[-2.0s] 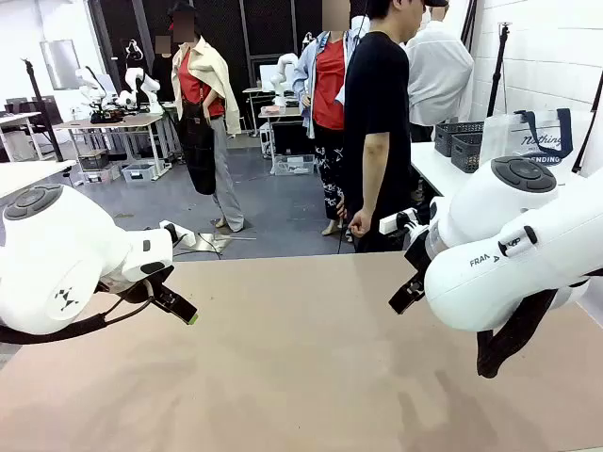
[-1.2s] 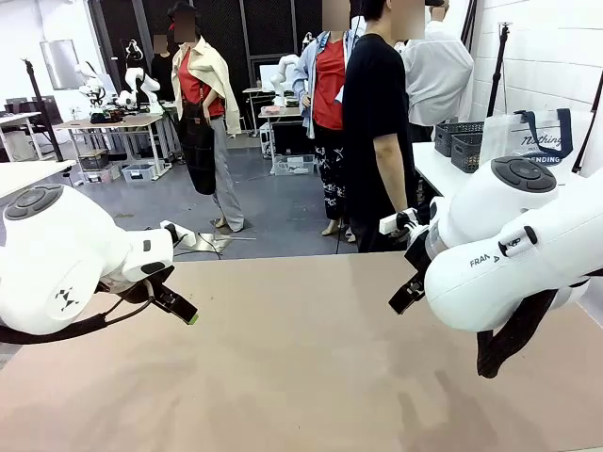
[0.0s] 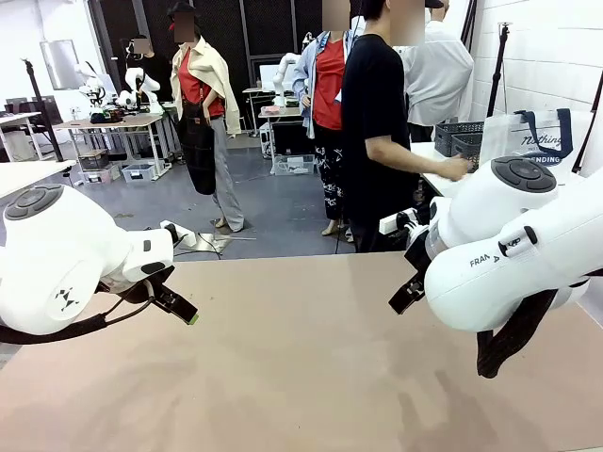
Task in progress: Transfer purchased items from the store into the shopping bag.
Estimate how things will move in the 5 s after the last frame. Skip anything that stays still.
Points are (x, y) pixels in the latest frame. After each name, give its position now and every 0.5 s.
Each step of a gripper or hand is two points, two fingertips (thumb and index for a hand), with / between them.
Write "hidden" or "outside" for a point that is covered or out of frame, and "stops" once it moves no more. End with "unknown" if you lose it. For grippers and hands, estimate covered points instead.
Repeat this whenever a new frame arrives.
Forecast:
translucent shopping bag with navy handles: (532, 154) (532, 154) (523, 150) (493, 133) (460, 118) (419, 138) (355, 199) (318, 257) (318, 274) stops
hand on the left: (465, 160)/(471, 167) (483, 150)/(488, 156) (470, 142)/(474, 148) (441, 134)/(447, 145) (409, 130)/(418, 147) (375, 149)/(383, 163) (331, 187)/(332, 200) (303, 227)/(298, 244) (295, 237)/(290, 255) (306, 218)/(302, 233) (304, 218)/(301, 233)
hand on the right: outside outside outside outside (419, 160)/(440, 170) (408, 169)/(433, 178) outside (355, 234)/(362, 265) (359, 219)/(367, 258) (411, 199)/(418, 218) (415, 211)/(421, 227)

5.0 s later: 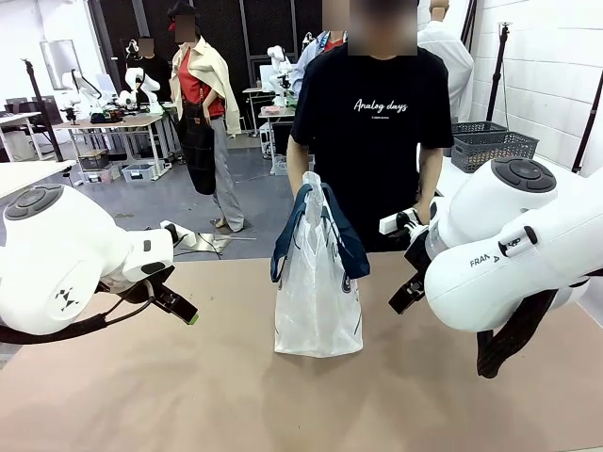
gray plastic basket: (493, 152) (493, 152) hidden (493, 152) (493, 152) (493, 152) (493, 152) (493, 152) (496, 144) (500, 138) (500, 153)
hand on the left: (304, 218)/(301, 233) (306, 232)/(301, 247) outside (406, 252)/(399, 265) (434, 234)/(424, 240) (448, 203)/(450, 209) (462, 173)/(475, 179) (471, 155)/(490, 161) (475, 150)/(491, 157) (475, 146)/(489, 153) (458, 155)/(471, 167)
hand on the right: (415, 211)/(421, 227) outside outside outside outside outside outside (450, 151)/(458, 163) (453, 141)/(458, 152) (458, 127)/(458, 136) outside
robot's left gripper: (194, 321)/(164, 304) (208, 316)/(178, 299) (230, 262)/(197, 254) (254, 220)/(220, 218) (265, 217)/(228, 219) (291, 189)/(251, 196) (301, 194)/(261, 202) (313, 198)/(273, 212) (310, 209)/(271, 222) (310, 209)/(271, 223) (310, 214)/(271, 228)
robot's right gripper: (426, 288)/(395, 310) (410, 283)/(377, 303) (418, 237)/(382, 249) (424, 178)/(385, 184) (420, 179)/(381, 185) (392, 163)/(355, 164) (386, 168)/(348, 166) (365, 181)/(329, 171) (357, 187)/(321, 176) (348, 203)/(313, 191) (345, 211)/(309, 199)

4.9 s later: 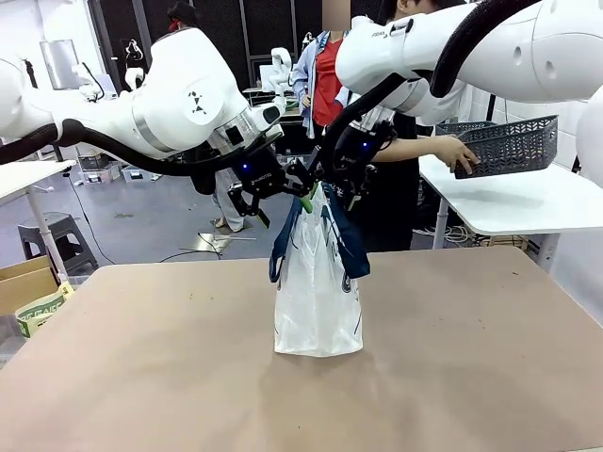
translucent shopping bag with navy handles: (318, 274) (318, 273) (316, 270) (311, 272) (308, 270) (308, 266) (309, 261) (314, 260) stops
gray plastic basket: (503, 148) (488, 176) (466, 207) (468, 234) (468, 257) (479, 280) (487, 294) stops
brown notebook: hidden hidden hidden (459, 233) (457, 255) (464, 277) (470, 290) (472, 291) (481, 289) (485, 232) (396, 159)
yellow tape measure: hidden hidden (492, 228) (492, 261) (495, 289) (511, 317) (523, 333) stops
hand on the left: (464, 153)/(479, 163) (430, 163)/(439, 183) (408, 176)/(412, 202) (413, 189)/(411, 219) (412, 207)/(409, 238) (413, 224)/(412, 257) (414, 234)/(414, 267) (413, 234)/(414, 267) (416, 235)/(414, 263) (399, 210)/(401, 225) (384, 162)/(393, 173)
hand on the right: outside (442, 153)/(431, 160) (438, 170)/(432, 176) (441, 188)/(453, 203) (441, 202)/(455, 219) (444, 218)/(459, 235) (443, 181)/(457, 220) (443, 259)/(469, 277) (450, 283)/(471, 284) (487, 203)/(504, 210) (437, 177)/(449, 191)
robot's left gripper: (310, 213)/(271, 226) (310, 217)/(273, 230) (303, 224)/(284, 230) (286, 225)/(286, 225) (263, 224)/(263, 224) (246, 228)/(246, 229) (247, 226)/(247, 226) (245, 227)/(244, 227) stops
robot's right gripper: (345, 210)/(309, 199) (343, 211)/(310, 201) (330, 215)/(316, 210) (333, 223)/(332, 223) (357, 222)/(357, 222) (369, 217)/(368, 217) (377, 214)/(376, 214) (389, 213)/(389, 213) stops

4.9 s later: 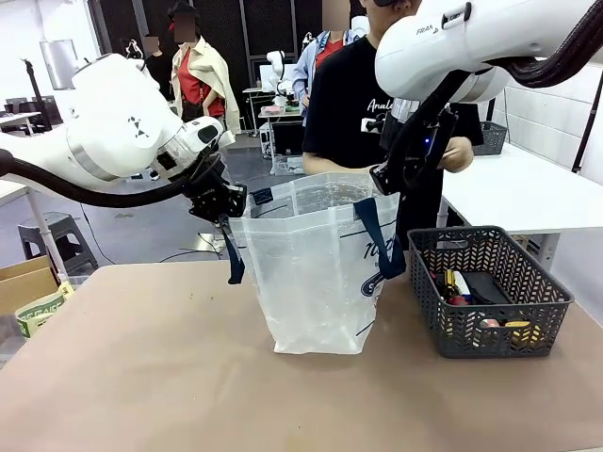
brown notebook: (407, 160) (351, 153) (343, 164) (345, 165) (348, 162) (345, 159) (327, 149) (323, 167) (319, 185) (316, 202) (317, 247)
small red tool: (459, 301) (459, 301) hidden hidden (471, 299) stops
hand on the left: (395, 164)/(404, 174) (340, 155)/(351, 169) (335, 163)/(347, 176) (334, 164)/(347, 176) (334, 163)/(350, 174) (332, 160)/(347, 172) (309, 151)/(328, 162) (304, 167)/(310, 180) (300, 183)/(293, 198) (295, 199)/(275, 217) (290, 171)/(279, 189)
hand on the right: (434, 154)/(442, 167) (448, 267)/(480, 288) (455, 302)/(483, 314) (464, 298)/(492, 312) (473, 285)/(502, 302) (474, 286)/(496, 302) (478, 296)/(498, 303) (456, 249)/(467, 258) (434, 202)/(435, 212) (412, 155)/(403, 167) (369, 172)/(372, 180)
robot's left gripper: (245, 231)/(245, 231) (245, 231)/(245, 231) (245, 231)/(245, 231) (249, 230)/(248, 230) (248, 232)/(247, 232) (249, 230)/(249, 230) (256, 226)/(256, 226) stops

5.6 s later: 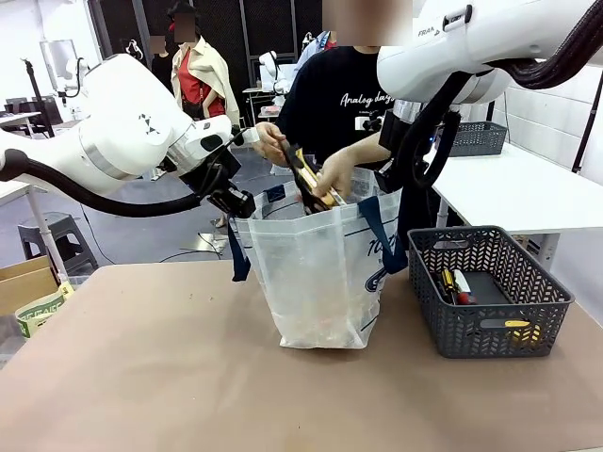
flat black pouch: (303, 180) (316, 309) (316, 317) stops
yellow utility knife: (317, 183) (324, 304) (324, 311) stops
yellow and black screwdriver: (449, 285) (449, 285) (449, 285) (449, 285) (449, 285) (448, 289) (447, 291) (458, 300) (452, 235) (397, 220) (342, 204)
white and blue marker: (462, 283) (462, 283) (462, 283) (462, 283) (462, 283) hidden hidden (479, 254) (483, 182) (428, 184) (373, 186)
small red tool: (466, 299) (466, 299) (466, 299) (466, 299) (466, 299) (468, 299) (470, 299) (487, 283) (486, 202) (436, 200) (385, 198)
black and pink pen: (439, 286) (439, 286) (439, 286) (439, 286) (439, 286) hidden hidden hidden (443, 209) (397, 196) (352, 183)
hand on the left: (284, 137)/(285, 156) (292, 140)/(295, 157) (330, 166)/(318, 179) (416, 193)/(414, 207) (449, 263)/(439, 282) (450, 267)/(438, 285) (452, 272)/(438, 288) (452, 282)/(442, 294) (447, 218)/(442, 246) (398, 204)/(387, 232) (349, 189)/(332, 218)
hand on the right: (318, 192)/(334, 196) (328, 203)/(336, 213) (341, 116)/(329, 126) (460, 253)/(479, 263) (457, 292)/(483, 300) (465, 288)/(488, 301) (469, 289)/(484, 301) (481, 279)/(499, 286) (484, 196)/(498, 208) (426, 197)/(444, 201) (369, 198)/(389, 195)

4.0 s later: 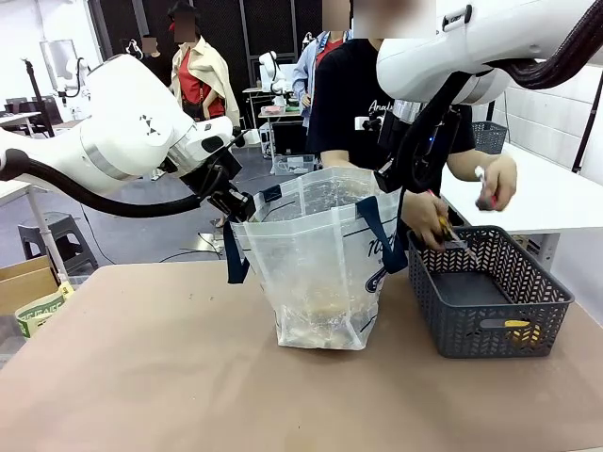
yellow and black screwdriver: (452, 235) (397, 220) (342, 204) (296, 203) (288, 257) (283, 290) stops
white and blue marker: (483, 182) (428, 184) (373, 186) (328, 200) (326, 261) (324, 297) stops
small red tool: (486, 202) (436, 200) (385, 198) (345, 197) hidden hidden hidden hidden hidden hidden hidden
black and pink pen: (443, 209) (397, 196) (352, 183) (316, 172) hidden hidden hidden hidden hidden hidden hidden
yellow tape measure: (522, 331) (522, 331) (522, 331) (522, 331) (522, 331) (522, 331) (522, 331) (515, 329) (484, 256) (383, 164) (309, 165)
slim metal tool: hidden hidden hidden hidden hidden hidden hidden hidden (486, 234) (414, 178) (340, 166)
hand on the left: (447, 218)/(442, 246) (398, 204)/(387, 232) (349, 189)/(332, 218) (313, 175)/(293, 202) (326, 164)/(315, 179) (386, 178)/(380, 187) (459, 251)/(456, 266) (481, 298)/(478, 314) (461, 228)/(457, 244) (368, 130)/(371, 146) (303, 118)/(307, 136)
hand on the right: (484, 196)/(498, 208) (426, 197)/(444, 201) (369, 198)/(389, 195) (338, 205)/(361, 197) (415, 234)/(435, 236) (459, 263)/(477, 270) (472, 282)/(491, 290) (486, 291)/(505, 299) (484, 254)/(500, 264) (413, 173)/(413, 181) (341, 152)/(336, 171)

